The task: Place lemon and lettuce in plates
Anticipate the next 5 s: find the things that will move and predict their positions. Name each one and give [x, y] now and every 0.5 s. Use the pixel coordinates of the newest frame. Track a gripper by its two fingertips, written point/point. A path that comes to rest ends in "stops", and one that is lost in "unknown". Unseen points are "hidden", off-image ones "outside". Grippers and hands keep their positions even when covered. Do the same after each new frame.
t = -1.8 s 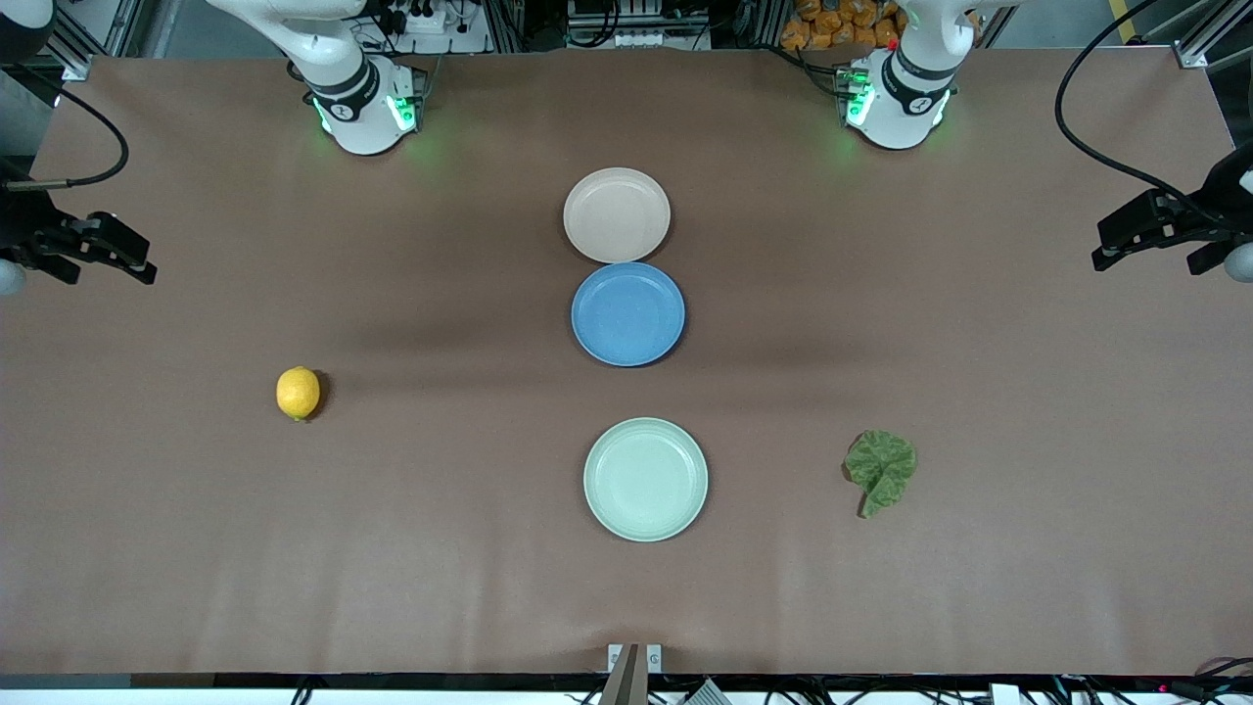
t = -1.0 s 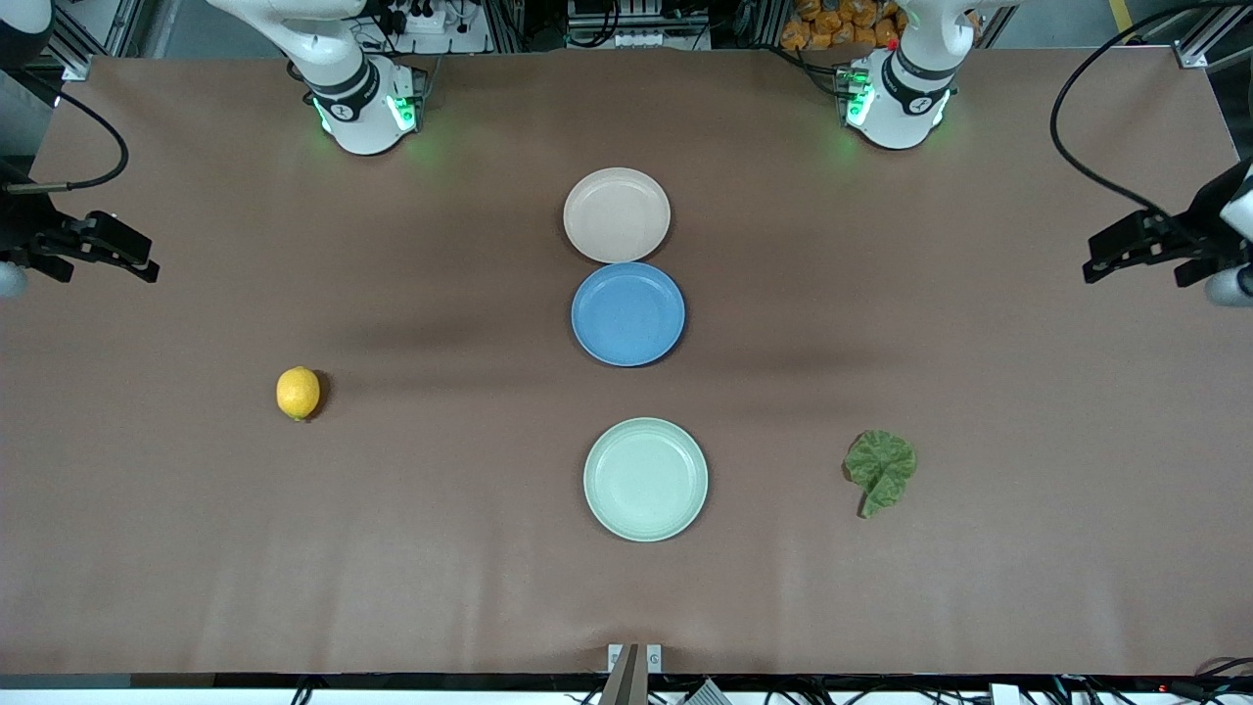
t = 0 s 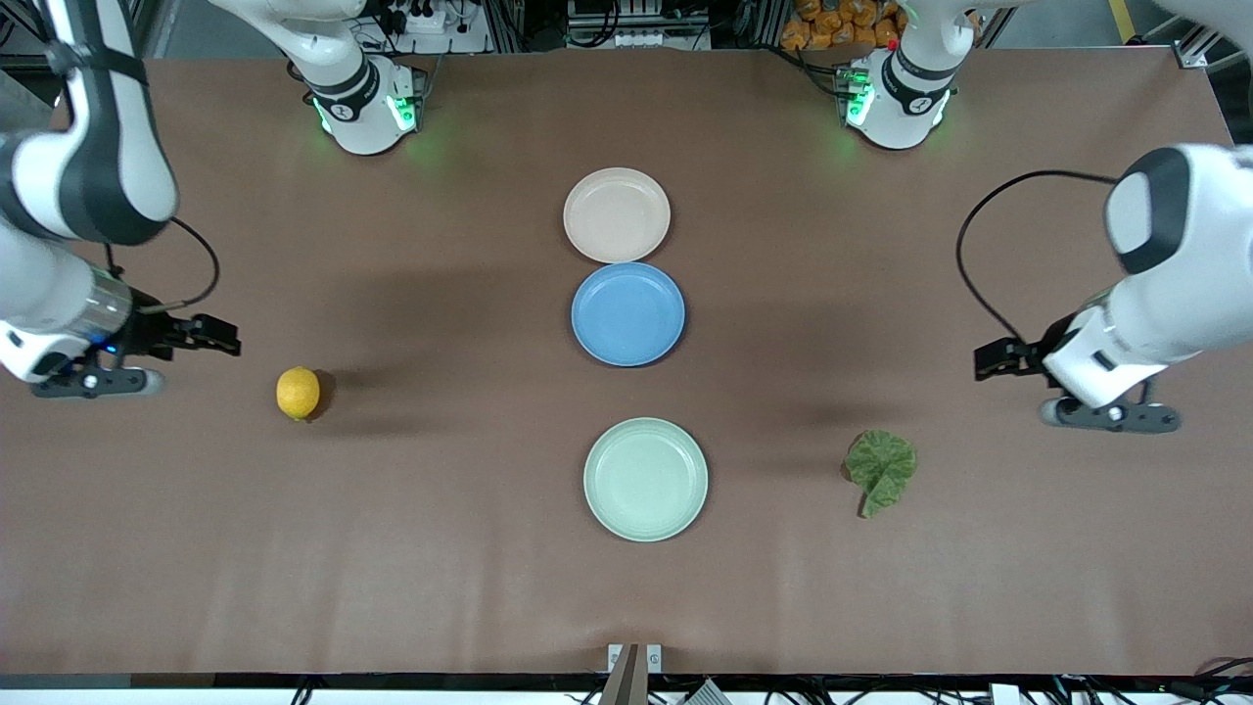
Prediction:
yellow lemon: [298, 394] [298, 394] [298, 394] [298, 394] [298, 396] [307, 397] [328, 387] [374, 364] [429, 320] [473, 281] [529, 255]
green lettuce leaf: [881, 470] [881, 470] [881, 470] [881, 470] [880, 473] [879, 478] [876, 483] [877, 490] [872, 506] [781, 496] [731, 480]
robot's left gripper: [979, 376]/[1045, 381] [931, 401]/[992, 409] [897, 438]/[953, 445] [881, 457]/[934, 465] [873, 462]/[923, 470] [871, 465]/[915, 472] [880, 471]/[888, 472] [887, 475]/[889, 476] [881, 486]/[883, 486] [789, 470]/[791, 470] [725, 447]/[726, 448]
robot's right gripper: [173, 354]/[236, 350] [217, 383]/[274, 376] [261, 385]/[312, 378] [271, 390]/[321, 384] [282, 391]/[316, 388] [287, 391]/[321, 388] [313, 378]/[347, 378] [360, 353]/[395, 358] [417, 305]/[454, 313] [459, 265]/[496, 273] [521, 234]/[556, 245]

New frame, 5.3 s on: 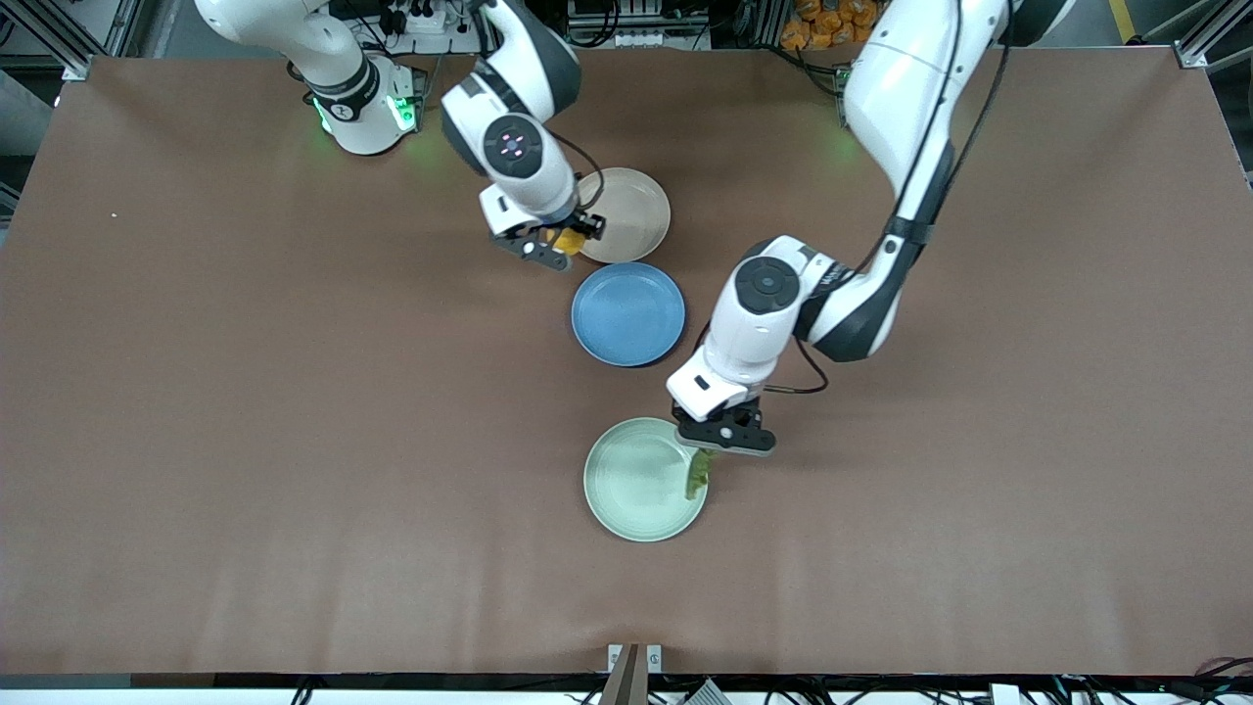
yellow lemon: [568, 237] [596, 229] stops
green lettuce leaf: [697, 470] [678, 475] [666, 478] [658, 473] [643, 468] [635, 458] stops
robot's left gripper: [701, 441]/[703, 441] [676, 447]/[678, 447] [667, 456]/[669, 456] [655, 451]/[670, 455] [635, 451]/[687, 460] [657, 466]/[715, 473] [725, 471]/[791, 469] [857, 459]/[929, 460] [950, 407]/[1027, 411] [1006, 329]/[1088, 331] [1028, 282]/[1111, 285]
robot's right gripper: [558, 219]/[591, 232] [590, 215]/[621, 229] [589, 206]/[630, 227] [575, 236]/[617, 258] [528, 279]/[572, 300] [463, 321]/[508, 340] [388, 347]/[436, 360] [328, 362]/[377, 370] [305, 367]/[354, 370] [310, 356]/[360, 358] [269, 345]/[320, 340]

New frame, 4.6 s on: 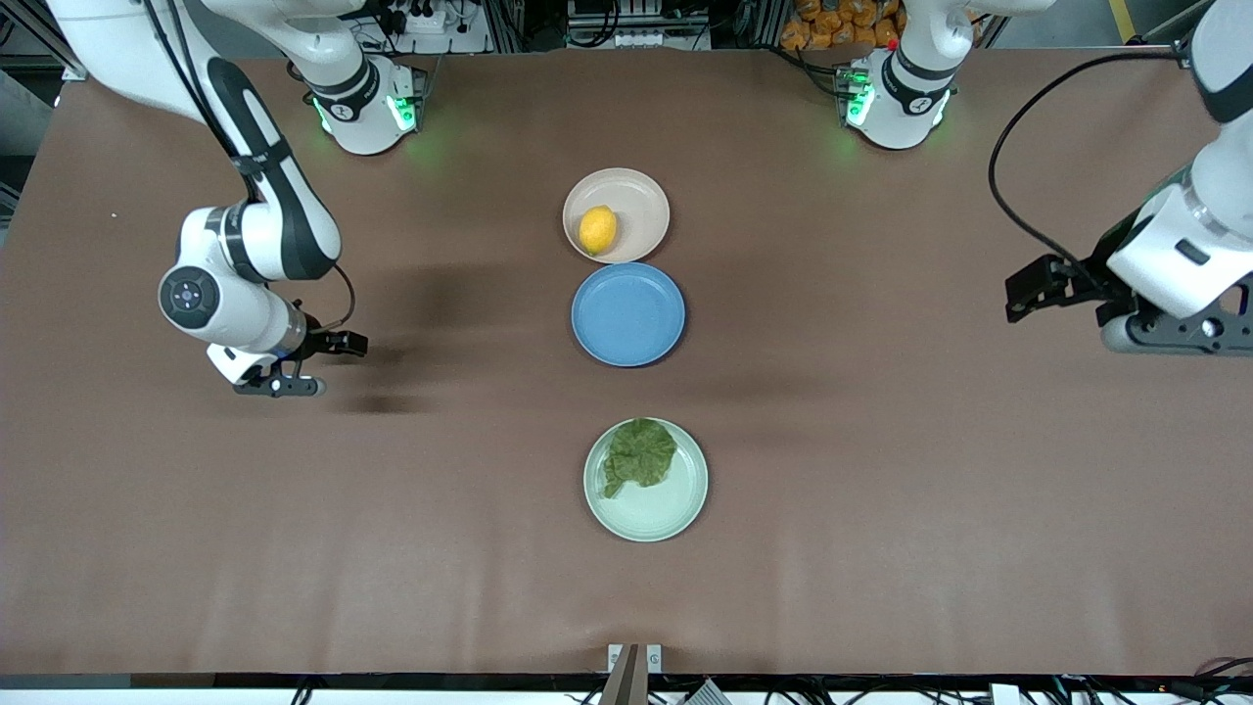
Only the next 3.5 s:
robot's left gripper: [1012, 317]/[1094, 320] [1033, 275]/[1116, 277] [1050, 270]/[1132, 270] [1051, 270]/[1132, 270] [1051, 273]/[1134, 273] [1044, 273]/[1129, 274] [1049, 274]/[1135, 275] [1057, 273]/[1146, 277]
robot's right gripper: [309, 352]/[359, 352] [262, 343]/[312, 338] [262, 323]/[314, 318] [248, 303]/[302, 298] [208, 321]/[269, 316] [155, 305]/[227, 299] [89, 291]/[170, 287] [38, 284]/[118, 285]

